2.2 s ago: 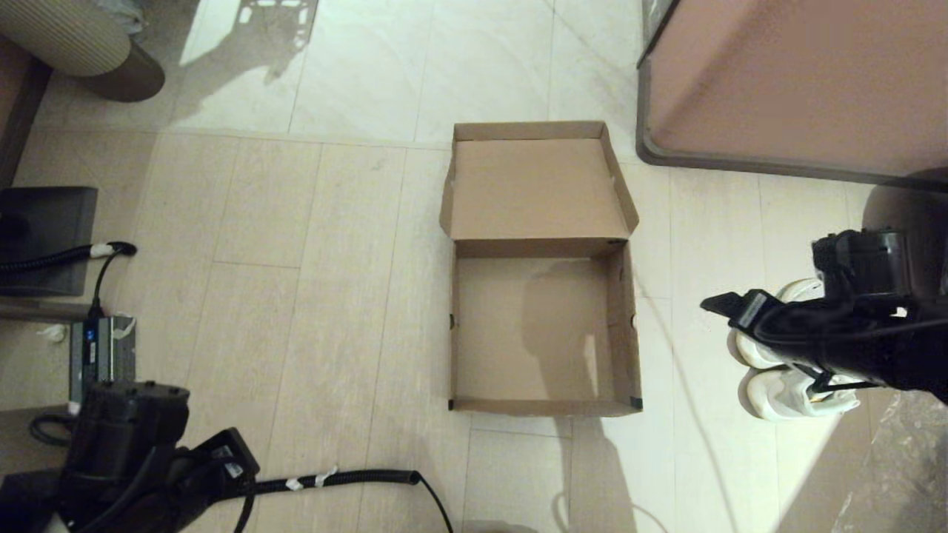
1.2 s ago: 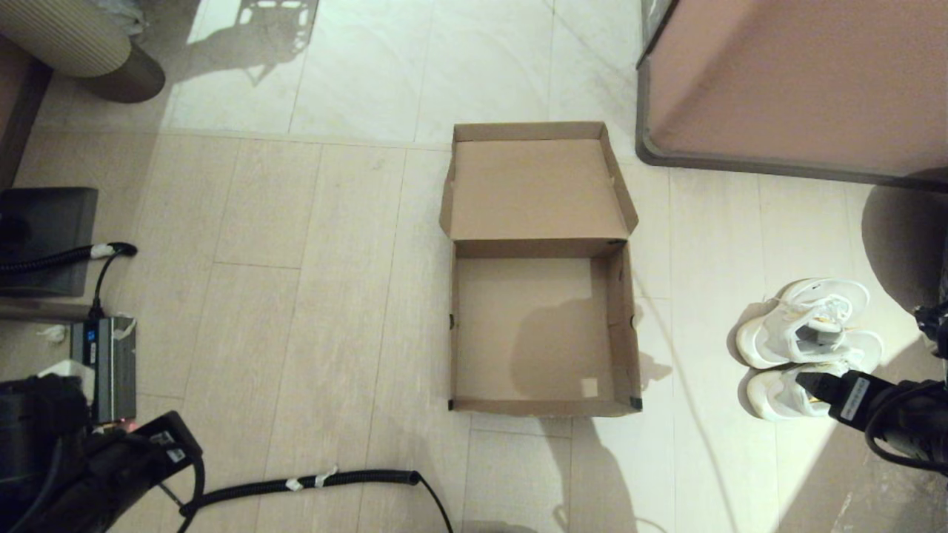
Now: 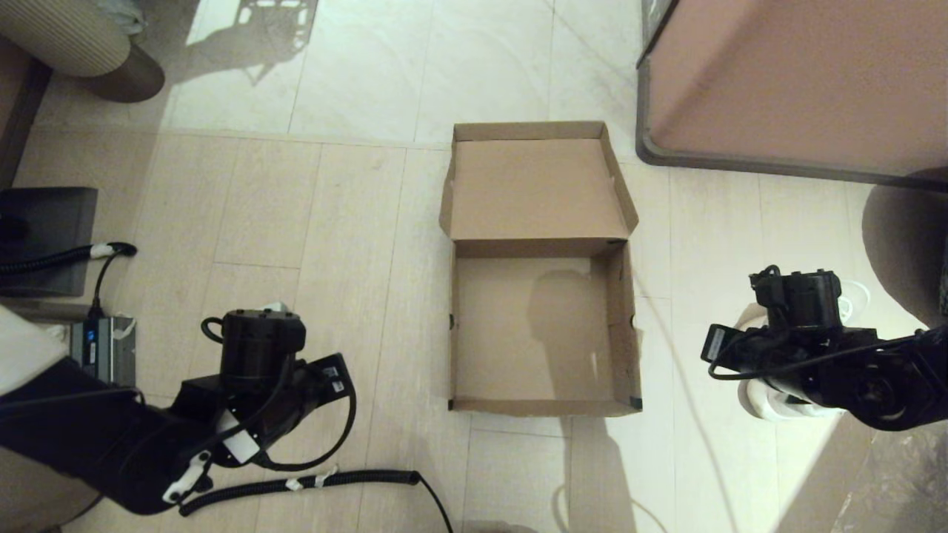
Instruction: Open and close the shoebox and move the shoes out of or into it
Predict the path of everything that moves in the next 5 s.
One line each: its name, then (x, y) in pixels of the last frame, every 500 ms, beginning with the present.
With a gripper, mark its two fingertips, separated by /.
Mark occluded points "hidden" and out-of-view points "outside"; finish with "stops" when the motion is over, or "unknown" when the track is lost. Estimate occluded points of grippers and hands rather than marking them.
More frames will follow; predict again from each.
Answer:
white sneaker: (800, 323) (800, 323) (800, 323) (799, 323) (799, 323) (791, 324) (784, 323) (751, 315) (684, 300) (616, 286) (555, 291)
white sneaker: (813, 379) (813, 379) (813, 379) (813, 379) (813, 379) (809, 378) (807, 374) (785, 362) (736, 341) (687, 319) (626, 319)
robot's left gripper: (322, 376)/(324, 376) (310, 395)/(312, 394) (286, 428)/(289, 427) (278, 435)/(281, 434) (273, 435)/(276, 434) (270, 439)/(272, 438) (268, 439)/(271, 438) (268, 436)/(270, 436) (268, 435)/(271, 434) (259, 431)/(262, 430) (255, 434)/(257, 433)
robot's right gripper: (715, 342)/(718, 343) (810, 352)/(821, 359) (815, 344)/(848, 382) (817, 330)/(843, 380) (801, 342)/(826, 394) (778, 355)/(800, 397) (780, 361)/(791, 378) (792, 355)/(803, 371) (792, 334)/(808, 351) (683, 328)/(703, 339) (590, 330)/(609, 336)

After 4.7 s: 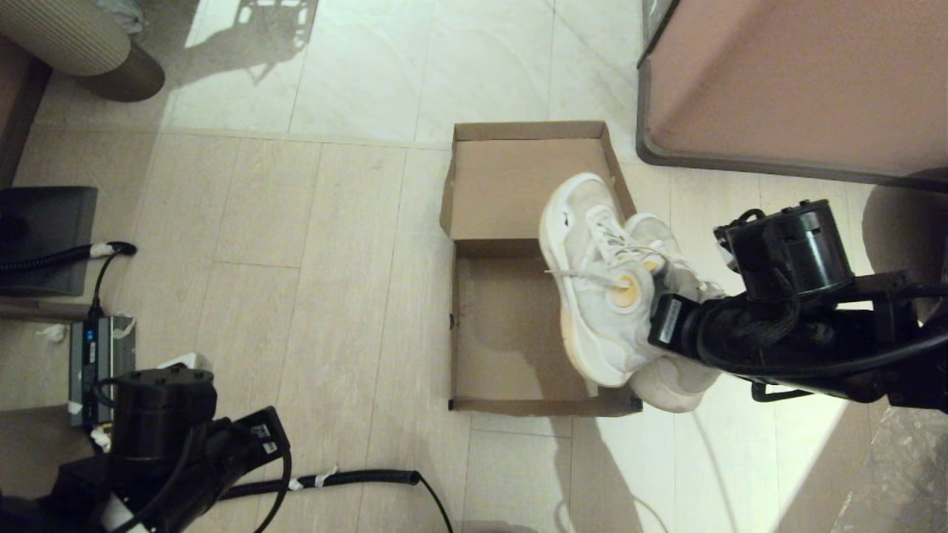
white sneaker: (594, 281) (537, 296) (522, 307) (511, 318) (512, 329) (513, 328) (514, 329) (514, 329) (514, 329) (514, 329) (508, 338)
white sneaker: (671, 312) (607, 323) (588, 326) (573, 328) (571, 331) (570, 327) (570, 327) (570, 327) (570, 327) (570, 327) (564, 335)
robot's left gripper: (257, 430)/(259, 429) (255, 435)/(257, 434) (244, 429)/(247, 428) (242, 437)/(245, 436) (242, 438)/(244, 437) (251, 421)/(253, 421) (348, 367)/(350, 366) (416, 362)/(418, 362) (465, 363)/(467, 363) (455, 405)/(457, 405) (445, 418)/(447, 418)
robot's right gripper: (643, 322)/(663, 330) (574, 335)/(593, 340) (545, 352)/(562, 355) (544, 350)/(560, 352) (536, 354)/(567, 359) (529, 348)/(576, 356) (557, 345)/(585, 349) (609, 345)/(611, 345) (637, 335)/(639, 336) (643, 339)/(645, 340) (651, 342)/(653, 342)

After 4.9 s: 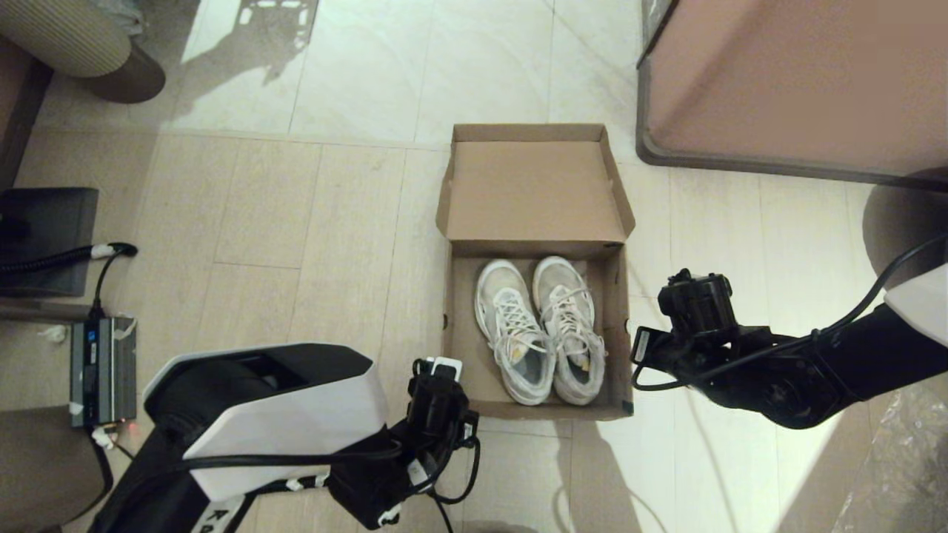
brown cardboard shoebox: (535, 274) (512, 293) (511, 295) (511, 295) (511, 295) (511, 295) (511, 295) (514, 298) (520, 303) (535, 318) (535, 318)
white sneaker: (512, 332) (496, 352) (495, 354) (495, 354) (495, 354) (495, 354) (495, 354) (498, 357) (503, 362) (514, 376) (514, 376)
white sneaker: (569, 330) (552, 348) (551, 349) (551, 349) (551, 349) (551, 349) (551, 349) (554, 353) (559, 358) (570, 372) (570, 372)
robot's left gripper: (451, 409)/(453, 410) (427, 444)/(429, 445) (425, 438)/(426, 439) (425, 393)/(427, 394) (382, 357)/(384, 357) (365, 352)/(367, 352) (366, 333)/(368, 333) (367, 323)/(369, 323) (360, 321)/(362, 320) stops
robot's right gripper: (651, 342)/(653, 343) (651, 343)/(654, 344) (629, 342)/(631, 343) (609, 338)/(611, 338) (594, 380)/(596, 381) (582, 425)/(584, 425) (599, 449)/(601, 449) (594, 423)/(596, 423) (616, 441)/(617, 441) (645, 478)/(647, 478) (640, 441)/(642, 441)

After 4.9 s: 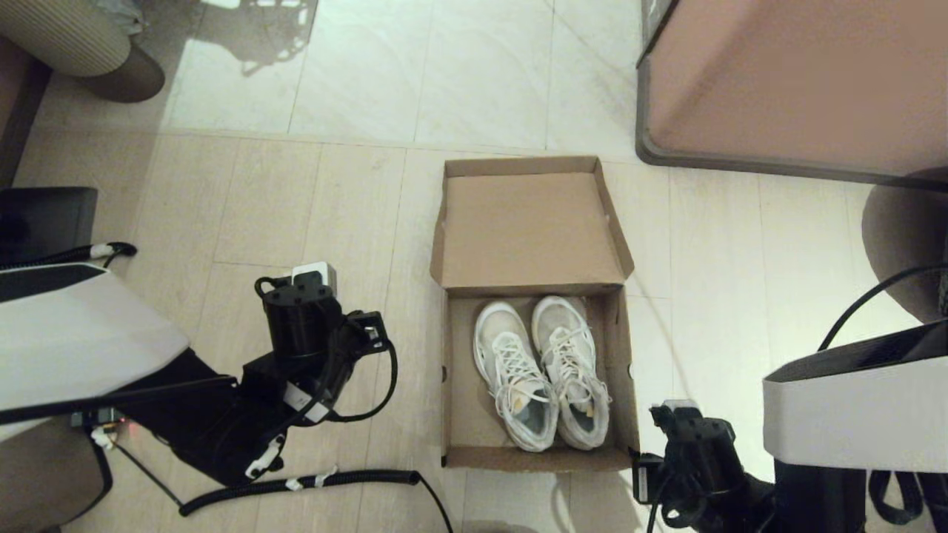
brown cardboard shoebox: (535, 318) (535, 318) (535, 318) (535, 318) (535, 318) (538, 316) (535, 302) (536, 278) (538, 275) (544, 269) (548, 269)
robot's left gripper: (357, 318)/(359, 318) (372, 275)/(374, 275) (368, 234)/(370, 234) (397, 250)/(399, 250) (410, 258)/(412, 258) (422, 263)/(423, 263) (426, 264)/(427, 263) (426, 263)/(428, 263) (434, 265)/(435, 265) stops
robot's right gripper: (645, 457)/(647, 457) (643, 305)/(645, 305) (704, 239)/(705, 240) (666, 238)/(666, 240) (636, 242)/(636, 244) (614, 249)/(613, 251) (609, 244)/(608, 245) (626, 232)/(625, 233) (617, 236)/(616, 237) (616, 228)/(615, 229) (627, 199)/(626, 201)

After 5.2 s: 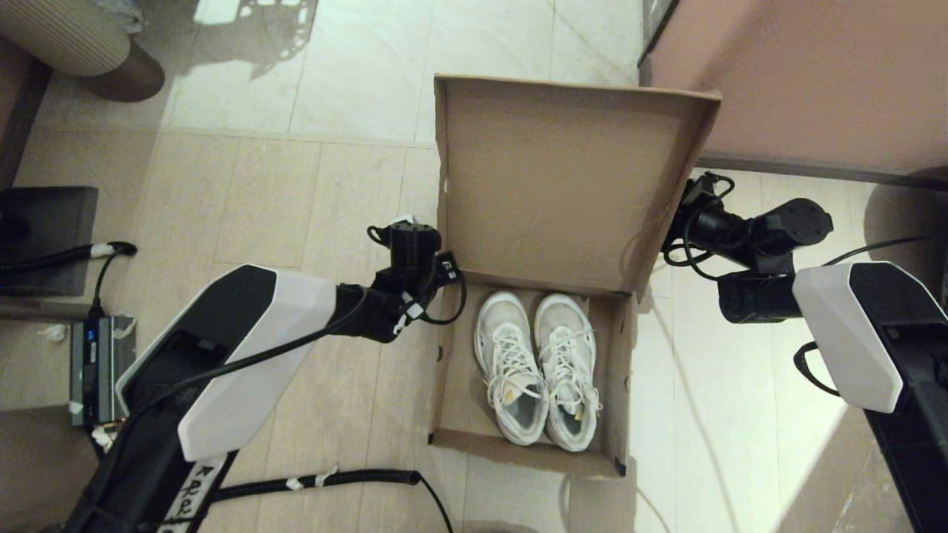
brown cardboard shoebox: (550, 269) (552, 257) (550, 262) (549, 273) (548, 283) (544, 309) (537, 346) (528, 357) stops
robot's left gripper: (437, 266)/(439, 266) (419, 227)/(421, 226) (384, 193)/(386, 192) (307, 141)/(309, 140) (334, 147)/(336, 146) (351, 156)/(353, 155) (357, 158)/(358, 157) (388, 168)/(389, 167) (342, 183)/(344, 183) (294, 214)/(296, 213) (232, 244)/(234, 243)
robot's right gripper: (630, 187)/(629, 189) (640, 165)/(638, 167) (650, 142)/(649, 145) (659, 132)/(657, 135) (668, 157)/(667, 160) (670, 181)/(669, 184) (640, 264)/(639, 268) (656, 309)/(655, 312) (731, 201)/(729, 203) (716, 321)/(717, 322) (753, 357)/(755, 357)

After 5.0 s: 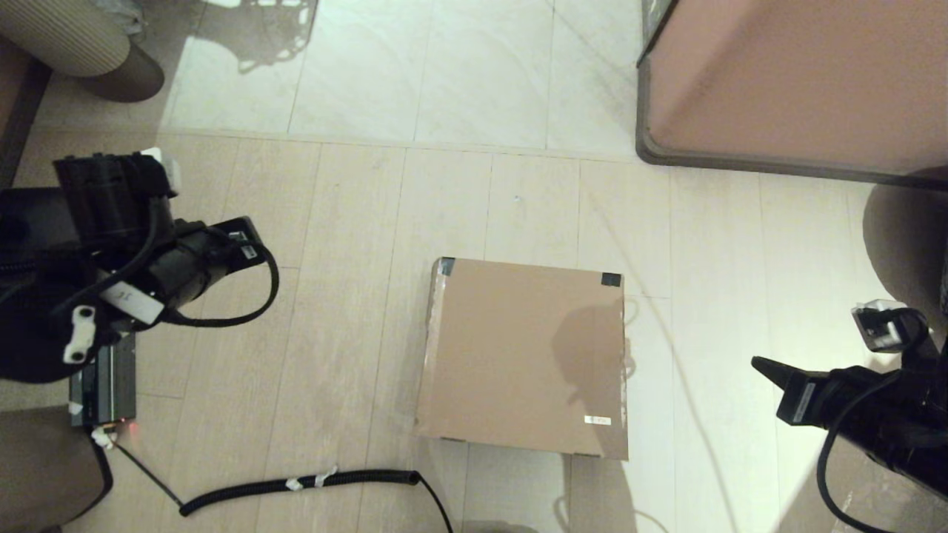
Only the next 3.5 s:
robot's left gripper: (232, 244)/(234, 243) (205, 296)/(208, 296) (154, 398)/(157, 398) (137, 505)/(141, 504) outside outside outside outside
robot's right gripper: (753, 357)/(755, 357) (794, 397)/(797, 397) (868, 447)/(872, 447) outside outside outside outside outside

